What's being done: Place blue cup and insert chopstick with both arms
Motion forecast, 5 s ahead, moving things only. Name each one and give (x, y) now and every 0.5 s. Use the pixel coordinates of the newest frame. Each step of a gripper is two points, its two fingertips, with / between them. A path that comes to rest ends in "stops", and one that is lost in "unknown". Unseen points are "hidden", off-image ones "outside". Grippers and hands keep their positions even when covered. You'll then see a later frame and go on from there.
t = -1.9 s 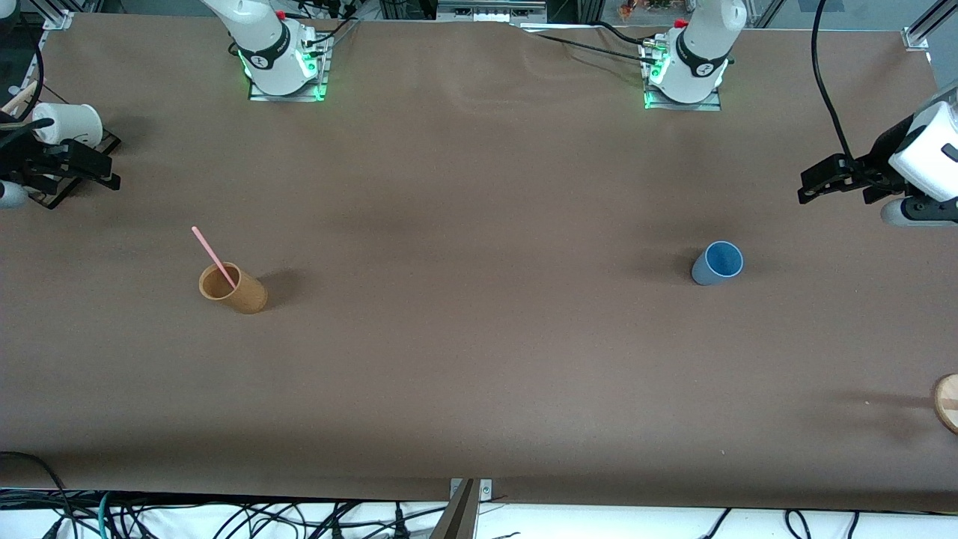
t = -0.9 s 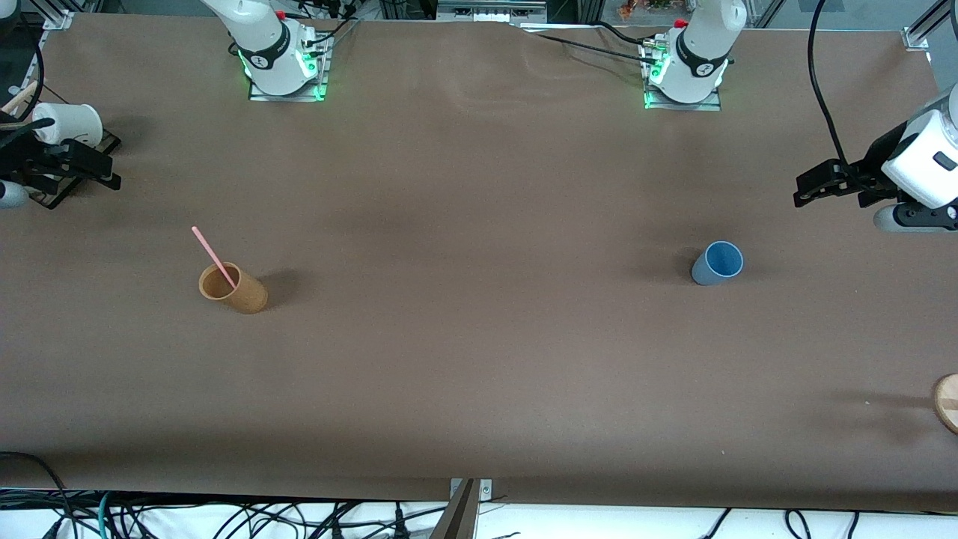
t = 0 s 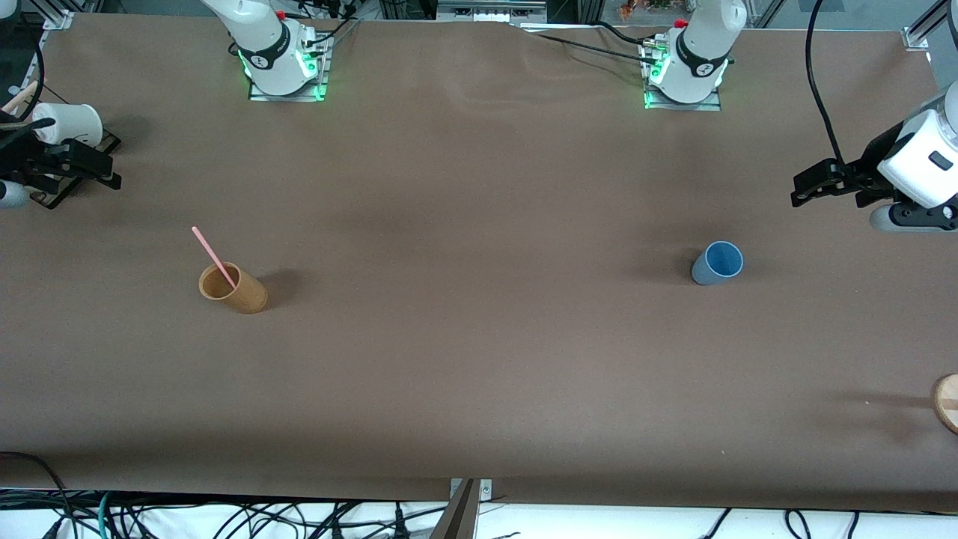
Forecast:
blue cup: (717, 264) (717, 264) (717, 264) (717, 264) (717, 264) (717, 264) (717, 264) (717, 264) (717, 264) (718, 264) (686, 263)
robot's left gripper: (795, 200)/(855, 201) (793, 202)/(852, 203) (782, 215)/(838, 215) (763, 236)/(815, 240) (751, 256)/(798, 259) (749, 263)/(792, 266) (742, 265)/(784, 268) (722, 263)/(764, 268) (722, 263)/(753, 267) (735, 266)/(738, 267) (735, 266)/(738, 266)

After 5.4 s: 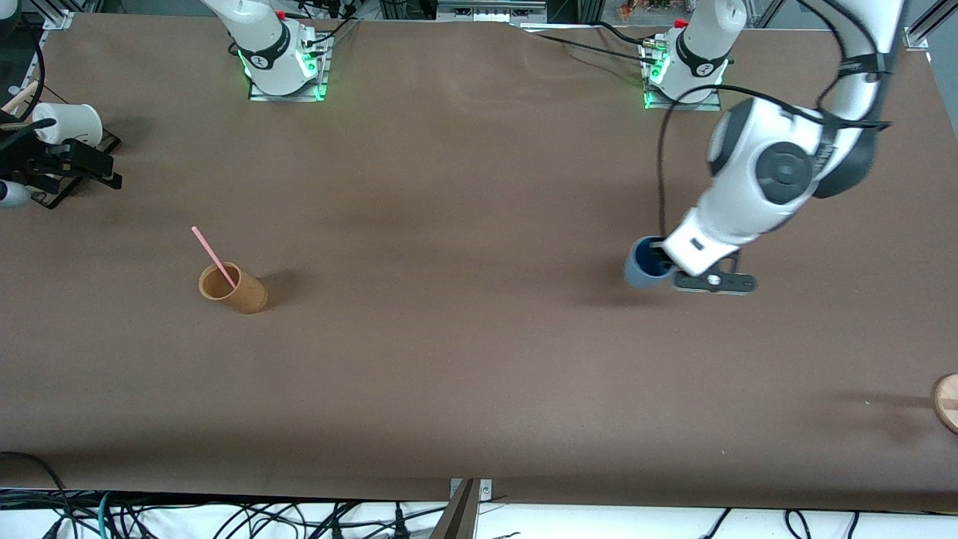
blue cup: (648, 262) hidden hidden hidden hidden (433, 253) stops
robot's left gripper: (666, 263)/(669, 264) (530, 252)/(532, 253) (474, 249)/(477, 249) (451, 250)/(453, 250) (446, 253)/(455, 253) (431, 253)/(469, 252) (464, 271)/(513, 265) (555, 287)/(608, 282) (702, 281)/(758, 281) (805, 252)/(861, 252) (834, 223)/(891, 223)
robot's right gripper: (58, 187)/(116, 183) (58, 187)/(116, 183) (58, 187)/(116, 183) (58, 187)/(116, 183) (58, 187)/(116, 183) (58, 187)/(116, 183) (58, 187)/(117, 183) (113, 229)/(163, 225) (184, 269)/(226, 263) (199, 262)/(227, 257) (214, 257)/(218, 257)

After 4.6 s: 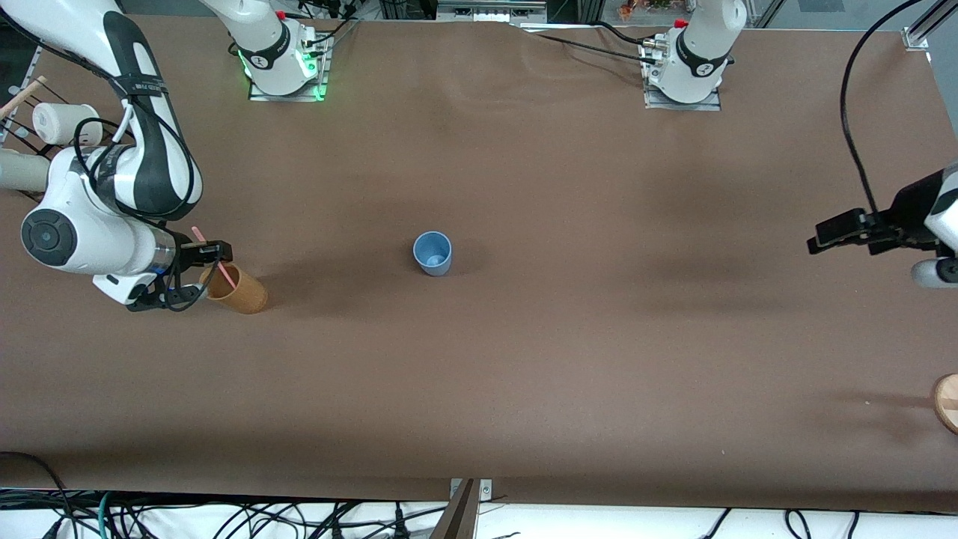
pink chopstick: (219, 265) (221, 265) (209, 249) (225, 221) (306, 212) (401, 223) (421, 221) (425, 229) stops
robot's left gripper: (812, 246)/(868, 247) (834, 221)/(892, 220) (827, 197)/(887, 201) (820, 194)/(880, 199) stops
robot's right gripper: (199, 261)/(227, 256) (214, 258)/(218, 257) (204, 247)/(208, 246) (188, 204)/(193, 203) (313, 191)/(317, 190) (400, 211)/(404, 211) (417, 210)/(421, 210) (413, 214)/(428, 215) (366, 224)/(413, 226) (237, 242)/(289, 249) (114, 229)/(172, 228)

